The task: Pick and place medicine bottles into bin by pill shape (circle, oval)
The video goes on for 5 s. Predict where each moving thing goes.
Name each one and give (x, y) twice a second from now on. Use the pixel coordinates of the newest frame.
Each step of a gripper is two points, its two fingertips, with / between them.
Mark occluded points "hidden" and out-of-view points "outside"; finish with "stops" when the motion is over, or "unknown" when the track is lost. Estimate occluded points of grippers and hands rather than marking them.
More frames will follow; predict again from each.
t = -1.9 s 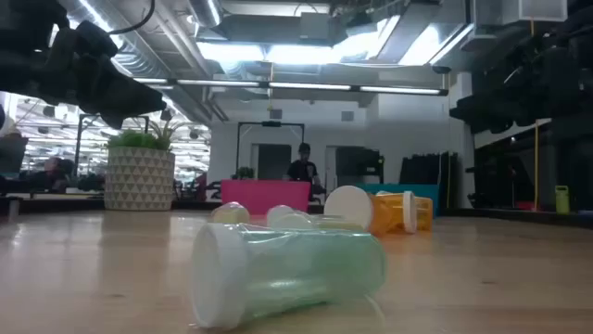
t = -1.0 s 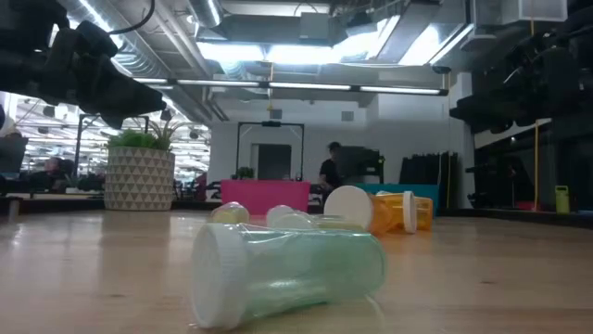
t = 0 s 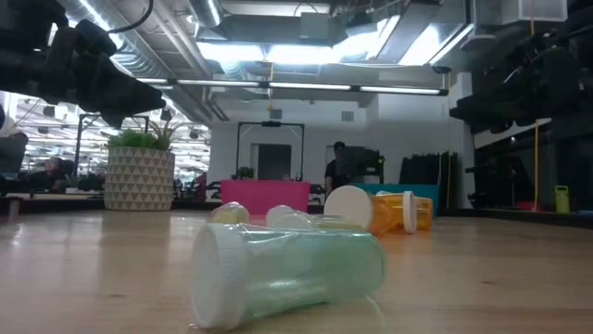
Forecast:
robot's left gripper: (166, 105)/(162, 97) (166, 106)/(162, 98) (167, 104)/(162, 100) (167, 102)/(163, 100) (169, 101)/(166, 97) (178, 81)/(175, 74) (212, 56)/(210, 47) (280, 65)/(283, 56) (254, 158)/(264, 152) (226, 202)/(242, 196) (216, 224)/(231, 220)
robot's right gripper: (457, 106)/(450, 115) (457, 105)/(449, 114) (456, 97)/(450, 114) (468, 57)/(455, 80) (451, 62)/(443, 88) (404, 73)/(408, 88) (407, 100)/(412, 107) (440, 120)/(445, 125) (457, 128)/(463, 131) stops

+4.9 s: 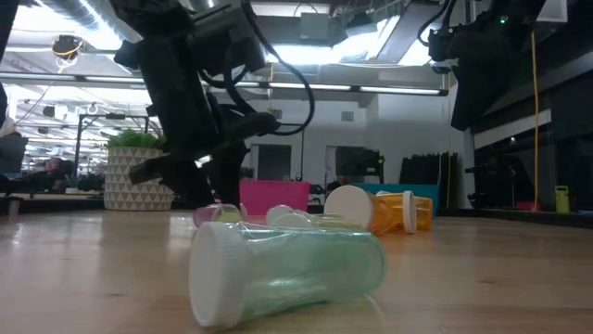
pink bottle with white cap: (219, 217) (232, 201) (269, 143) hidden hidden hidden hidden hidden hidden hidden hidden
yellow bottle with white cap: (228, 220) (228, 220) (228, 220) (228, 220) (228, 220) (228, 220) (228, 220) (228, 220) (211, 221) (202, 222) (229, 169)
robot's left gripper: (215, 225)/(232, 220) (237, 205)/(246, 204) (273, 146)/(279, 145) (255, 172)/(262, 172) (261, 168)/(272, 166) (288, 169)/(299, 163) (284, 167)/(298, 157) (225, 170)/(251, 160) (195, 229)/(227, 225) (195, 231)/(218, 231) (227, 175)/(236, 175)
robot's right gripper: (456, 128)/(461, 130) (454, 127)/(459, 130) (446, 124)/(453, 128) (435, 118)/(442, 124) (435, 119)/(442, 124) (440, 121)/(447, 126) (447, 123)/(452, 128) stops

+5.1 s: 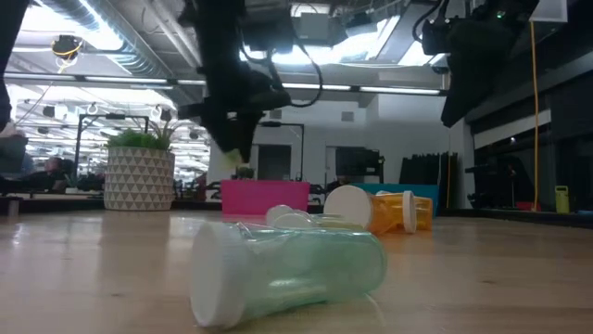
yellow bottle with white cap: (235, 156) (250, 161) hidden hidden hidden hidden hidden hidden hidden hidden hidden
clear bottle with white cap: (288, 219) (288, 219) (288, 219) (288, 219) (288, 219) (288, 219) (288, 219) (288, 219) (269, 218) (262, 203) (270, 174)
robot's left gripper: (237, 163)/(246, 163) (257, 165)/(264, 164) (260, 165)/(269, 163) (263, 165)/(273, 162) (270, 169)/(280, 165) (267, 164)/(274, 159) (264, 169)/(279, 166) (289, 186)/(308, 179) (259, 229)/(279, 228) (266, 218)/(274, 219) (300, 146)/(306, 146)
robot's right gripper: (445, 122)/(448, 126) (439, 119)/(443, 125) (432, 115)/(437, 122) (431, 115)/(437, 122) (434, 116)/(440, 123) (434, 116)/(440, 123) (431, 114)/(437, 122) stops

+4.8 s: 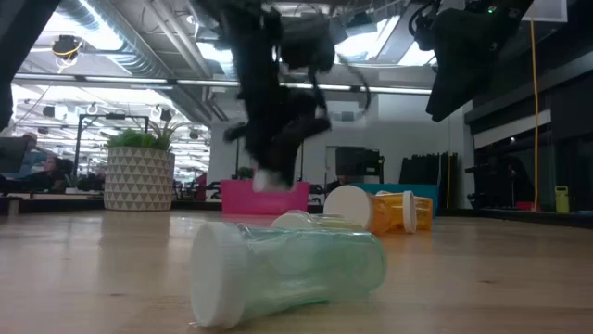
clear bottle with white cap: (273, 181) (264, 165) (258, 155) hidden hidden hidden hidden hidden hidden hidden hidden
robot's left gripper: (282, 185)/(289, 186) (292, 133)/(296, 134) (258, 166)/(264, 166) (265, 163)/(275, 161) (269, 133)/(275, 127) (215, 104)/(210, 99) (202, 49)/(197, 45) (199, 42)/(196, 37) (199, 45)/(198, 40) (200, 45)/(198, 40) (217, 80)/(217, 78)
robot's right gripper: (430, 114)/(436, 121) (428, 113)/(435, 121) (425, 112)/(432, 120) (426, 112)/(432, 120) (446, 122)/(450, 128) (440, 134)/(444, 141) (413, 183)/(414, 186) (406, 197)/(410, 198) (394, 191)/(398, 192) (398, 212)/(399, 207) (393, 229)/(394, 221)

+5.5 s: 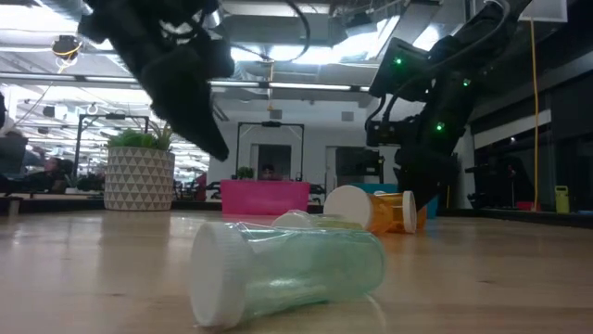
green bottle with white cap: (288, 275) (288, 275) (288, 275) (288, 275) (288, 275) (288, 275) (288, 275) (288, 275) (300, 269) (329, 257) (358, 244)
yellow bottle with white cap: (319, 234) (319, 234) (319, 234) (319, 234) (319, 234) (319, 234) (319, 234) (319, 234) (327, 234) (348, 233) (369, 232)
orange bottle with white cap: (398, 212) (397, 206) (391, 176) (392, 153) (387, 161) hidden hidden hidden hidden hidden hidden
robot's left gripper: (225, 158)/(226, 153) (214, 183)/(215, 181) (215, 180)/(218, 180) stops
robot's right gripper: (392, 228)/(394, 221) (393, 227)/(397, 223) (384, 179)/(390, 172) (388, 165)/(399, 161) (379, 165)/(398, 165) (344, 124)/(351, 146) (403, 85)/(409, 102) (368, 7)/(361, 63) outside/(302, 56) (272, 246)/(261, 234) (297, 263)/(302, 244)

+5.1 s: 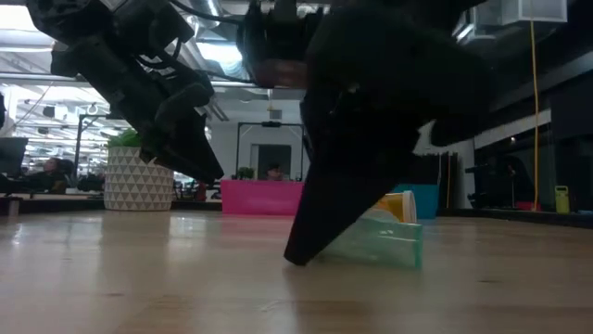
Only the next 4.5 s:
green bottle with white cap: (364, 241) (377, 235) (375, 230) (376, 230) (377, 230) (377, 230) (359, 230) (332, 229) (317, 228) (316, 228)
yellow bottle with white cap: (373, 232) (412, 231) (433, 232) (433, 232) (433, 232) (433, 232) (416, 230) (416, 227) (425, 225) (364, 175)
orange bottle with white cap: (359, 211) (365, 209) (374, 208) stops
orange bottle with white cap: (388, 212) (400, 211) (418, 210) (423, 210) (423, 210) (423, 210) hidden (423, 210) stops
robot's left gripper: (213, 181)/(221, 176) (213, 181)/(221, 176) (212, 181)/(220, 177) (212, 180)/(221, 176) (214, 178)/(222, 175) (239, 149)/(242, 146) (248, 118)/(248, 113) stops
robot's right gripper: (297, 261)/(302, 244) (356, 252)/(352, 236) (380, 217)/(384, 208) (365, 155)/(380, 160) (427, 135)/(433, 166) (465, 208)/(470, 227) (428, 206)/(440, 223) (377, 229)/(397, 234) (395, 239)/(408, 238) (339, 182)/(347, 183)

